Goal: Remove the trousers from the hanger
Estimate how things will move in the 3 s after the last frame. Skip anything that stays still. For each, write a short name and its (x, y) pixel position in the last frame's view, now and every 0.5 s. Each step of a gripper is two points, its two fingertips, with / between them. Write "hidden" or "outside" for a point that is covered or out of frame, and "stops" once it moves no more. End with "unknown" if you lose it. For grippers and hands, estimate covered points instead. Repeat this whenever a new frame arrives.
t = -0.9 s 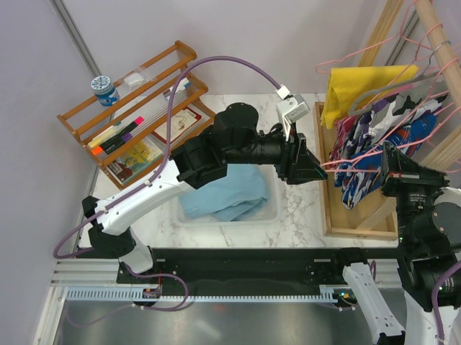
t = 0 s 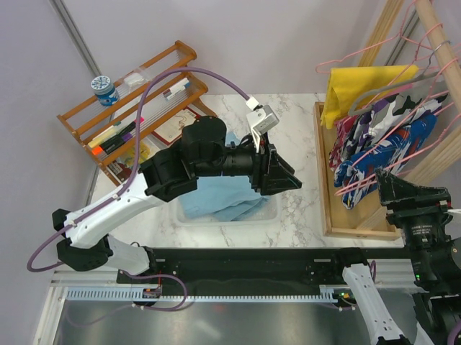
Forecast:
robot's left gripper: (295, 172)/(301, 184) (274, 184)/(280, 195) (235, 191)/(242, 201) (237, 195)/(246, 203) (206, 209)/(213, 216) (216, 230)/(219, 236) (219, 236)/(214, 243)
robot's right gripper: (380, 169)/(386, 181) (332, 199)/(349, 196) (313, 177)/(324, 176) (280, 176)/(292, 174) (235, 204)/(252, 198) (253, 218)/(262, 213) (271, 210)/(277, 208)

